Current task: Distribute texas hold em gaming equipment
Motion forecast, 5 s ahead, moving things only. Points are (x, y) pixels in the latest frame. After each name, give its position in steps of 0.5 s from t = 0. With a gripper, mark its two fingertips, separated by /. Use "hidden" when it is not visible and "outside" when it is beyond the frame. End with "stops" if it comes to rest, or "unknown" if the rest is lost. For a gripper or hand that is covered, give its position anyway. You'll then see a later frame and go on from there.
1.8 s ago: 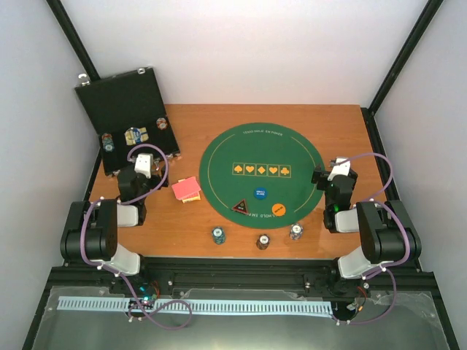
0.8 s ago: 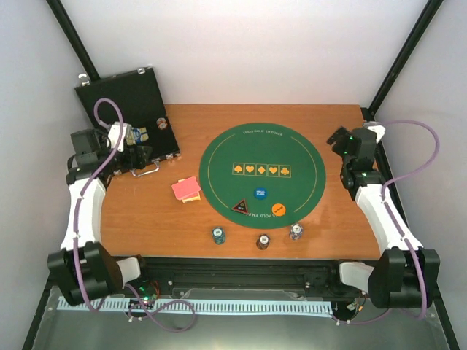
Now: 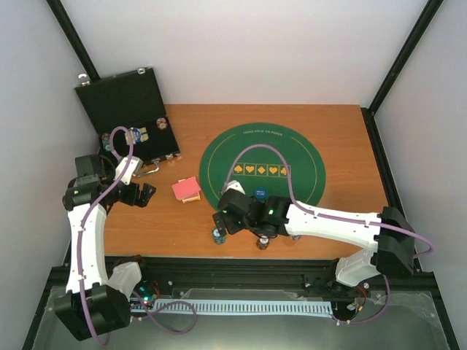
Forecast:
black and red triangular marker: hidden hidden (241, 208) hidden hidden hidden (209, 182) stops
robot's left gripper: (130, 180)/(155, 189) (129, 178)/(153, 186) (125, 171)/(151, 179) (123, 168)/(149, 175) (122, 170)/(148, 176) (124, 171)/(149, 178) stops
robot's right gripper: (217, 219)/(243, 206) (236, 209)/(254, 204) (239, 213)/(253, 209) (235, 207)/(244, 203) (217, 192)/(226, 189) (205, 188)/(218, 182) (242, 180)/(258, 177) (258, 198)/(273, 196) (257, 198)/(266, 196) (248, 182)/(255, 181) (250, 189)/(265, 187)

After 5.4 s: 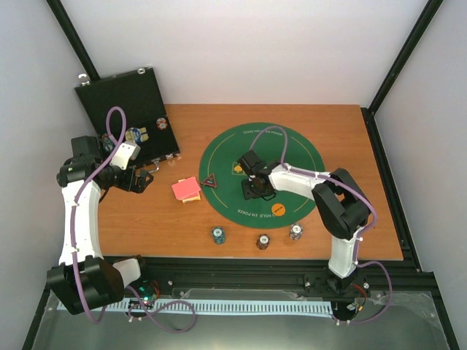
orange big blind button: (278, 210) (278, 210) (278, 210) (278, 210) (278, 210) (278, 210) (278, 210) (278, 210) (286, 209) (291, 208) (293, 208)
robot's right gripper: (246, 194)/(259, 191) (249, 191)/(257, 189) (249, 165)/(256, 165) (248, 148)/(257, 148) (257, 181)/(271, 179) (267, 206)/(282, 204) (271, 210)/(289, 209) (271, 210)/(287, 209) (279, 207)/(293, 206) (287, 205)/(304, 204) (244, 198)/(269, 191)

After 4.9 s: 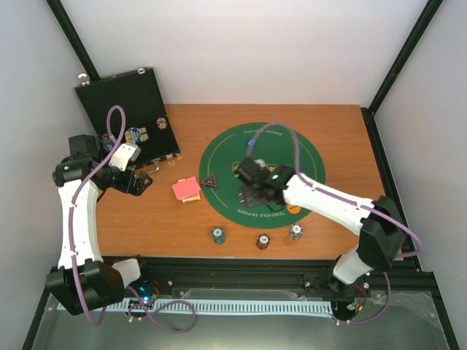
blue-green poker chip: (217, 233) (217, 233) (217, 233) hidden hidden hidden hidden hidden hidden hidden (225, 182)
robot's right gripper: (246, 198)/(271, 191) (205, 229)/(228, 215) (205, 235)/(224, 222) (208, 237)/(225, 227) (210, 237)/(223, 229) (212, 236)/(222, 230) (214, 236)/(223, 230) (213, 215)/(223, 210) (221, 180)/(231, 176) (221, 185)/(230, 181) (218, 185)/(231, 180)

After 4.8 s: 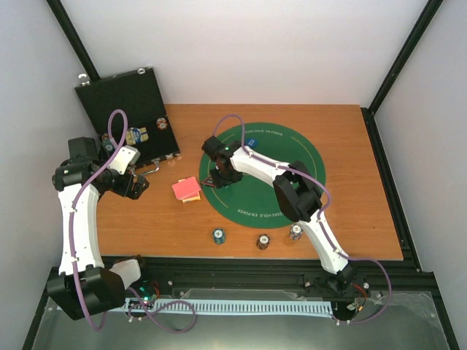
blue-green poker chip: (218, 234) (218, 234) hidden hidden hidden hidden hidden hidden hidden hidden (266, 145)
blue-green poker chip: (218, 236) (218, 236) hidden hidden hidden hidden hidden hidden hidden (227, 221) (227, 221)
robot's right gripper: (219, 185)/(230, 181) (218, 182)/(234, 176) (211, 233)/(228, 220) (208, 241)/(226, 227) (208, 239)/(223, 228) (210, 238)/(223, 229) (212, 236)/(221, 230) (215, 235)/(224, 228) (230, 189)/(240, 185) (258, 147)/(268, 146) (262, 144)/(271, 143)

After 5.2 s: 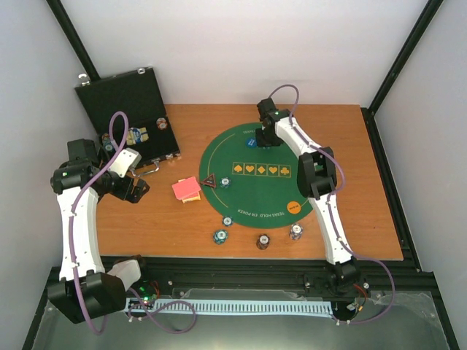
robot's right gripper: (261, 145)/(270, 144) (260, 143)/(276, 142) (214, 197)/(234, 188) (212, 238)/(231, 226) (208, 243)/(225, 232) (207, 243)/(224, 232) (199, 244)/(216, 232) (201, 242)/(217, 230) (203, 238)/(220, 226) (209, 242)/(225, 231) (211, 241)/(223, 233)

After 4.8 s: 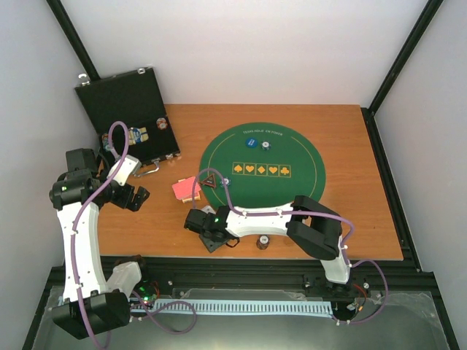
robot's right gripper: (210, 242)/(224, 232) (212, 240)/(222, 233) (210, 236)/(219, 229) (242, 203)/(253, 199) (274, 206)/(285, 205) (274, 211)/(285, 210) (273, 213)/(290, 211) (251, 220)/(271, 214) (254, 239)/(275, 231) (253, 241)/(272, 234) (255, 241)/(270, 236)

